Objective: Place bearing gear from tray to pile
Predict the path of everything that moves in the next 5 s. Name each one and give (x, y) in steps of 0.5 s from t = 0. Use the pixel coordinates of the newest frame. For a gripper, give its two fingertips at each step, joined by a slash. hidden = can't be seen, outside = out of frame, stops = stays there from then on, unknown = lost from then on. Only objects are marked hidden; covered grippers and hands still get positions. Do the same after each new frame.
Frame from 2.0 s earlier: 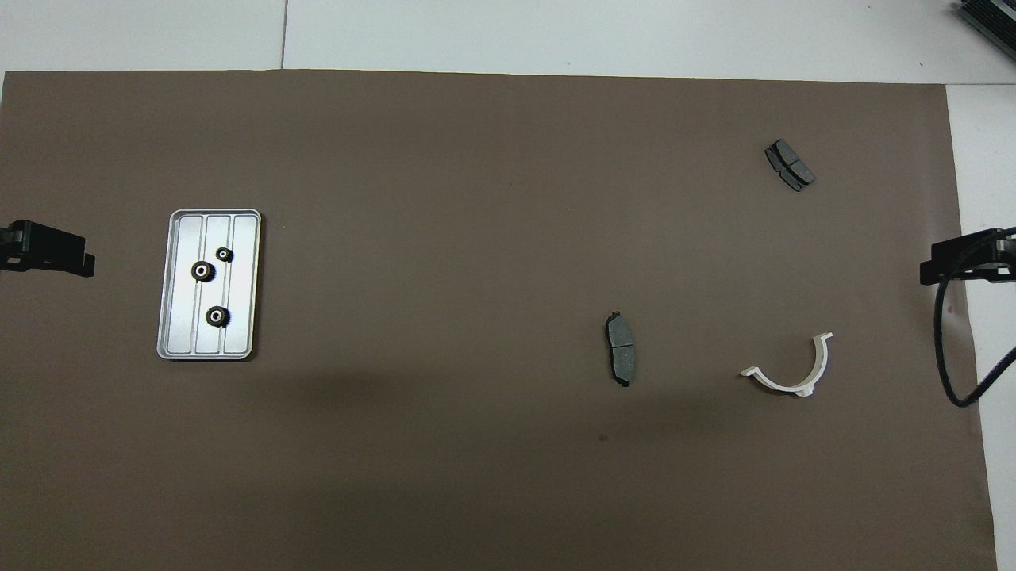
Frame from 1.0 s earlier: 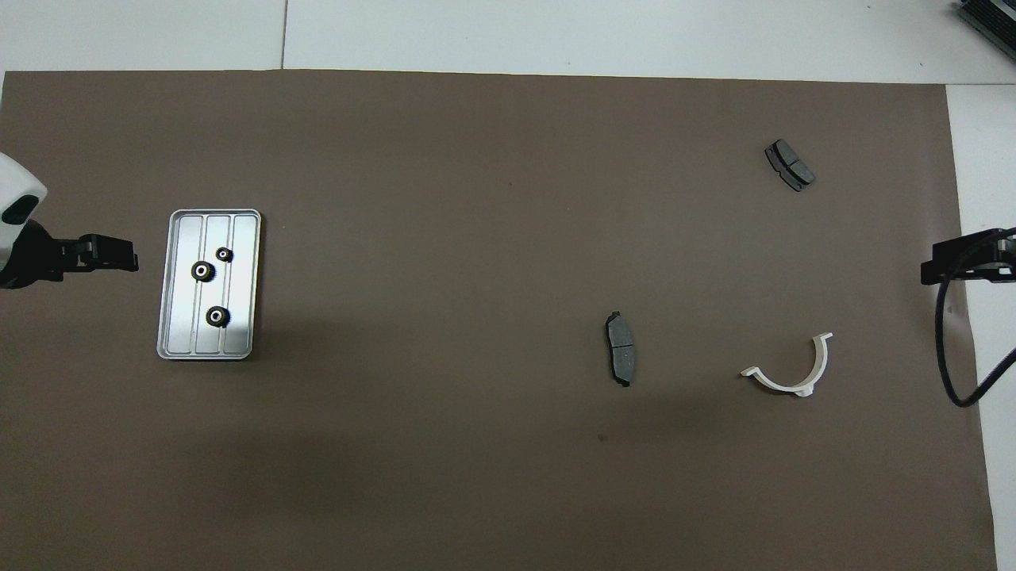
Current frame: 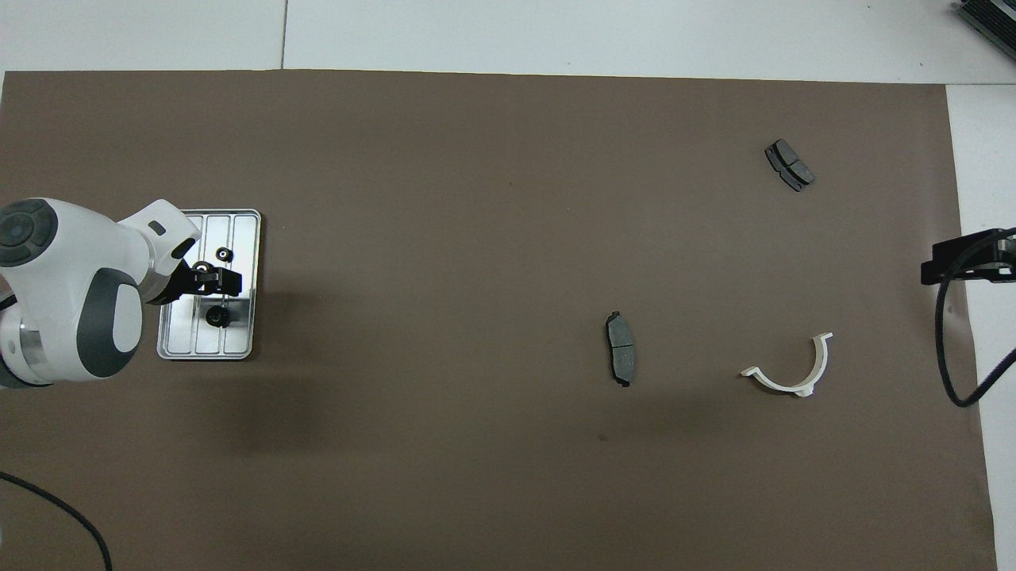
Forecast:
black bearing gear: (218, 316) (218, 316) (216, 314) (228, 298) (320, 269) (414, 278) (484, 287) (510, 290) (510, 290) hidden hidden
robot's left gripper: (231, 288)/(176, 291) (232, 306)/(191, 308) (222, 307)/(201, 309) (218, 283)/(195, 284) (357, 258)/(336, 263) (499, 279)/(478, 281) (534, 272)/(479, 273) (334, 193)/(279, 208) (188, 228)/(132, 236) (205, 247)/(150, 254) (225, 262)/(181, 265)
robot's right gripper: outside/(930, 273) outside/(930, 274) outside/(931, 274) outside/(932, 275) outside/(932, 269) (1014, 264)/(925, 252) (958, 216)/(877, 207) (732, 205)/(664, 197) (557, 256)/(497, 255) (545, 280)/(491, 281) (533, 290)/(495, 292)

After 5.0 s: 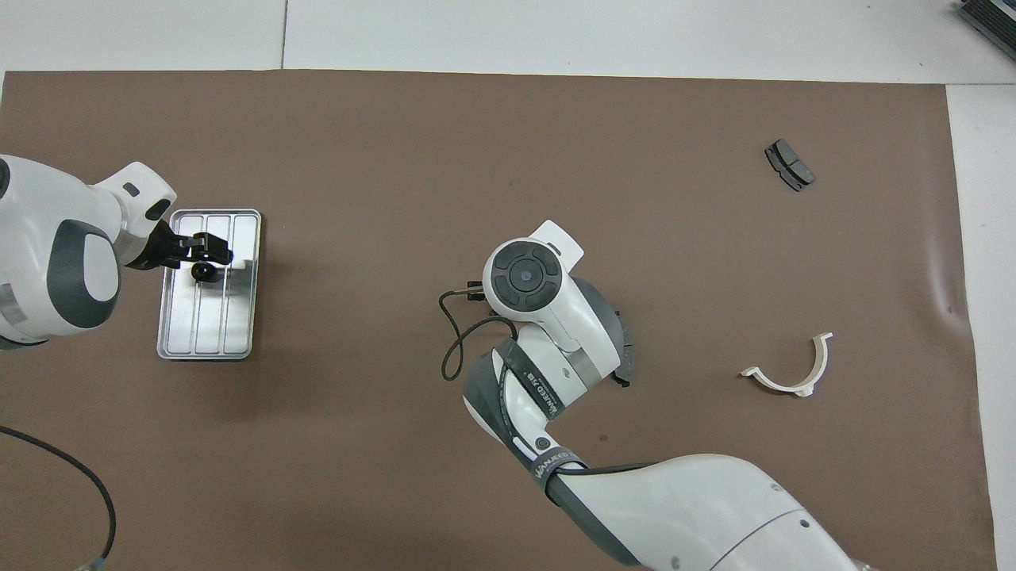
black bearing gear: (203, 271) (203, 271) (203, 271) (197, 248) (337, 254) hidden hidden (543, 305) (543, 305) (543, 305) hidden
robot's left gripper: (225, 260)/(180, 264) (222, 270)/(189, 273) (215, 271)/(196, 273) (207, 244)/(187, 245) (339, 247)/(319, 250) (502, 295)/(481, 296) (561, 305)/(521, 305) (454, 220)/(399, 235) (280, 188)/(224, 206) (205, 220)/(149, 232) (220, 234)/(178, 242)
robot's right gripper: (533, 290)/(495, 292) (531, 290)/(495, 291) (527, 291)/(495, 292) (531, 281)/(511, 280) (703, 231)/(678, 228) (824, 244)/(802, 242) (804, 257)/(784, 255) (823, 242)/(768, 236) (708, 237)/(647, 232) (590, 273)/(530, 274) (568, 283)/(518, 287)

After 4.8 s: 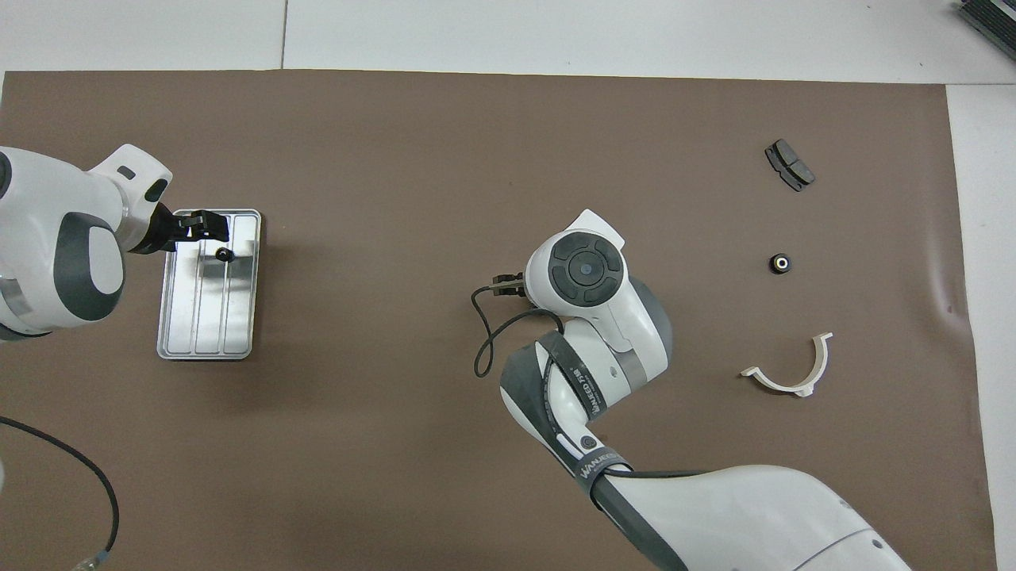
small black bearing gear: (224, 254) (224, 254) (224, 254) (224, 254) (221, 252) (299, 240) (348, 233) hidden (551, 295) stops
robot's left gripper: (220, 232)/(169, 241) (233, 245)/(199, 250) (238, 255)/(212, 259) (233, 257)/(215, 260) (227, 253)/(215, 255) (252, 221)/(239, 222) (433, 248)/(420, 250) (561, 293)/(547, 293) (579, 273)/(527, 276) (373, 173)/(312, 191) (177, 200)/(105, 213)
robot's right gripper: (570, 280)/(515, 284) (559, 295)/(519, 299) (554, 296)/(526, 298) (556, 289)/(536, 291) (713, 259)/(689, 258) (752, 283)/(730, 283) (748, 287)/(717, 286) (791, 247)/(732, 243) (832, 221)/(763, 212) (704, 226)/(641, 223) (583, 264)/(525, 265)

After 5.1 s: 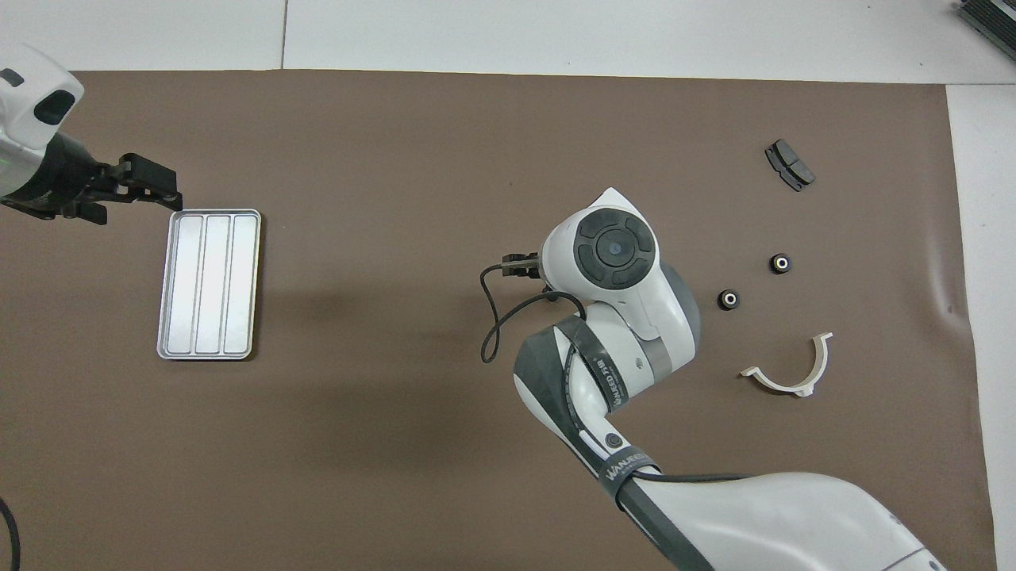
small black bearing gear: (551, 295) hidden hidden hidden hidden hidden hidden (726, 230) stops
robot's left gripper: (156, 209)/(81, 221) (108, 262)/(21, 274) (129, 276)/(47, 287) (129, 275)/(47, 285) (129, 266)/(46, 276) (120, 265)/(38, 277) stops
robot's right gripper: (574, 270)/(522, 271) (568, 282)/(537, 283) (566, 288)/(537, 290) (560, 290)/(543, 291) (567, 282)/(553, 282) (706, 226)/(692, 224) (742, 224)/(728, 223) (778, 198)/(727, 192) (894, 210)/(821, 196) (976, 259)/(888, 250) (998, 264)/(910, 257)

